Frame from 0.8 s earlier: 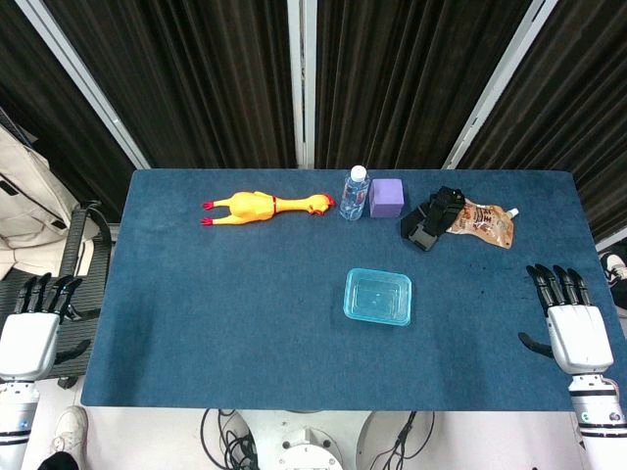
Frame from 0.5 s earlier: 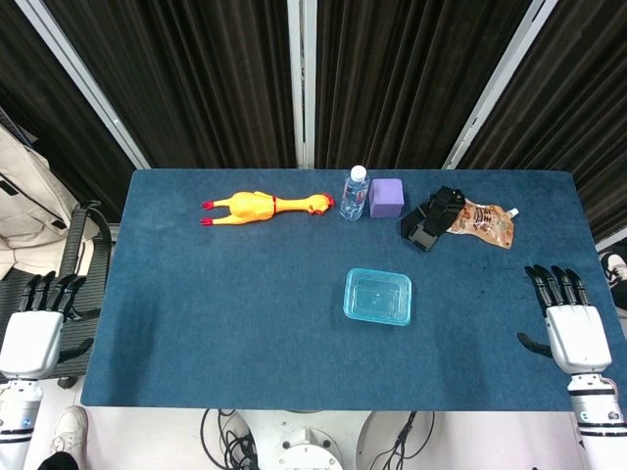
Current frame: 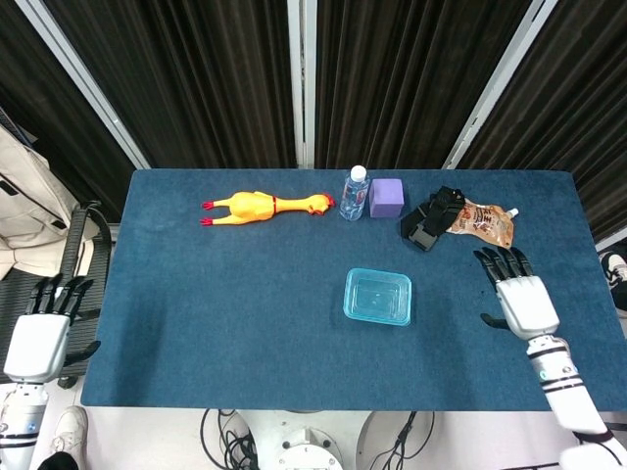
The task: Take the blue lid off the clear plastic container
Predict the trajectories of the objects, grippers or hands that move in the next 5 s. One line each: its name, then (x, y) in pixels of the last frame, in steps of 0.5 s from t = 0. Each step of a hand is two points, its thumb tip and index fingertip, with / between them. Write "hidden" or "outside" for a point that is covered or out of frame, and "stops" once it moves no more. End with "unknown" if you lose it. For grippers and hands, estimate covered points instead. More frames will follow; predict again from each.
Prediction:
blue plastic lid: (377, 297) (377, 297) (316, 294) stops
clear plastic container: (377, 297) (377, 297) (316, 294) stops
left robot hand: (99, 343)/(92, 280) (106, 342)/(100, 280) (119, 334)/(118, 273) (197, 323)/(218, 265) (260, 320)/(296, 265) (291, 322)/(328, 266) (292, 317)/(323, 261) (294, 314)/(324, 259) (299, 314)/(323, 262) stops
right robot hand: (481, 315)/(474, 252) (412, 297)/(394, 240) (350, 295)/(324, 240) (401, 292)/(382, 237) (436, 297)/(422, 238) (442, 306)/(429, 242) (432, 310)/(416, 247) (430, 312)/(414, 251) (386, 323)/(370, 265) (346, 328)/(327, 275) (340, 326)/(317, 276)

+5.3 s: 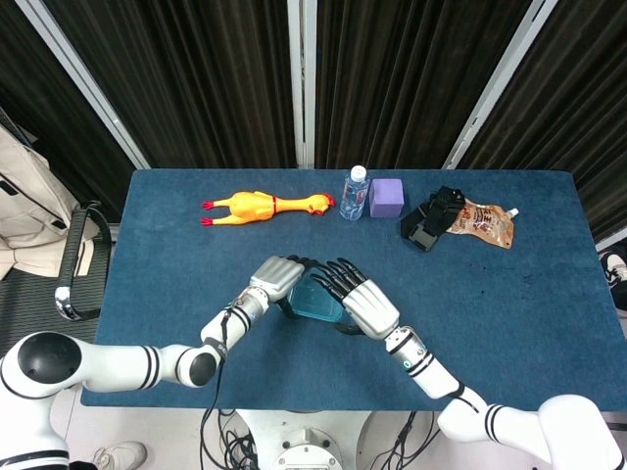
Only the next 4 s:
blue plastic lid: (315, 292) (315, 291) (315, 289) (315, 289) (315, 290) (317, 289) (340, 276) (391, 255) (404, 254)
clear plastic container: (315, 293) (315, 292) (315, 291) (315, 291) (315, 293) (318, 297) (324, 300) (329, 304) (330, 305)
left robot hand: (293, 316)/(317, 263) (291, 315)/(315, 262) (292, 313)/(315, 260) (291, 314)/(315, 260) (290, 316)/(317, 261) (285, 316)/(313, 258) (267, 304)/(290, 244) (240, 288)/(253, 227) (212, 285)/(218, 222)
right robot hand: (336, 325)/(312, 276) (332, 322)/(310, 273) (331, 317)/(311, 269) (330, 315)/(317, 286) (332, 314)/(323, 299) (341, 308)/(328, 296) (365, 293)/(354, 280) (414, 271)/(408, 256) (422, 267)/(417, 250)

